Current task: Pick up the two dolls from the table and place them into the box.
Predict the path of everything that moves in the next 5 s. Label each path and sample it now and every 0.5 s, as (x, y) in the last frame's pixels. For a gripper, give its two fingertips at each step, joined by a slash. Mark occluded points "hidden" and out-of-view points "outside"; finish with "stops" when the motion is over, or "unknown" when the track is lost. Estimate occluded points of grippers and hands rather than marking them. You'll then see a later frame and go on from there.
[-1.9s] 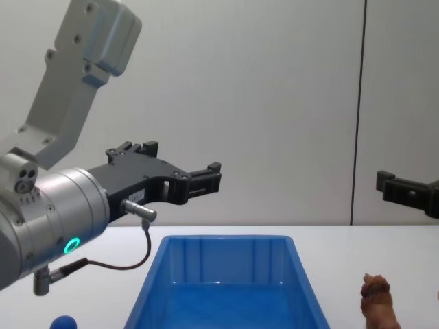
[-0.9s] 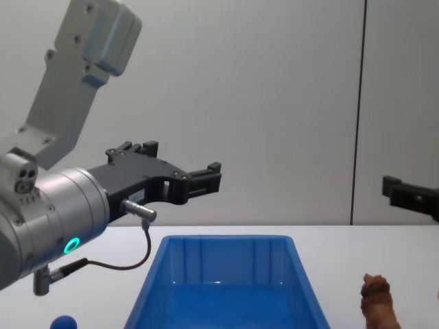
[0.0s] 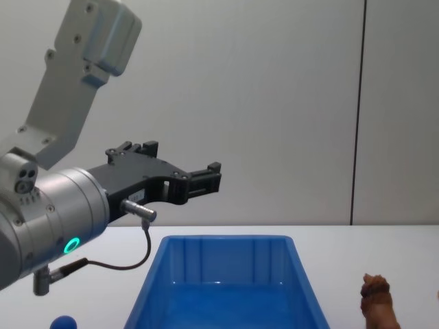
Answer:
pink toy pig: (438, 322) (438, 322) (438, 318) (438, 273) (404, 212) (328, 180) (281, 279) (262, 320) stops
right gripper: outside outside outside outside (381, 199)/(404, 191) (324, 191)/(348, 182) (262, 209)/(295, 198) (255, 215)/(297, 202) (296, 222)/(343, 207) (339, 262)/(389, 246) (358, 307)/(410, 288)

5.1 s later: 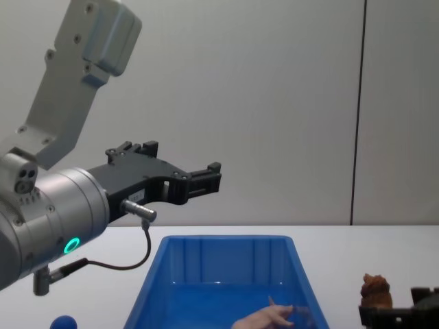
brown toy lion: (379, 310) (379, 310) (377, 308) (350, 245) (324, 183) (224, 263) (202, 300) stops
left gripper: (152, 146)/(215, 168) (152, 146)/(215, 168) (152, 146)/(215, 168) (152, 146)/(215, 168) (152, 146)/(215, 168) (152, 146)/(215, 168) (152, 146)/(215, 168) (140, 150)/(203, 173) (128, 154)/(191, 178) (52, 200)/(121, 224) (13, 273)/(84, 295)
right gripper: (361, 315)/(414, 296) (366, 328)/(405, 323) (379, 328)/(403, 321) (352, 264)/(373, 256) (324, 199)/(344, 192) (255, 214)/(285, 208) (250, 219)/(294, 210) (285, 210)/(330, 200) (320, 202)/(366, 191) (327, 200)/(372, 188) (329, 199)/(374, 188)

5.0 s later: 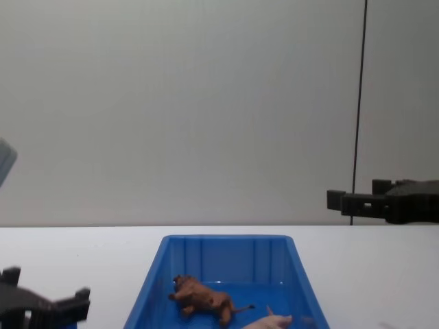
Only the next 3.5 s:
blue round-headed figurine: (63, 328) (63, 328) (63, 328) (64, 324) (64, 314) (87, 250) (149, 203) (198, 200)
left gripper: (13, 273)/(84, 295) (22, 319)/(94, 323) (28, 328)/(96, 328) (37, 322)/(92, 327) (46, 311)/(86, 323) (71, 248)/(107, 261) (130, 188)/(170, 204) (174, 164)/(223, 184)

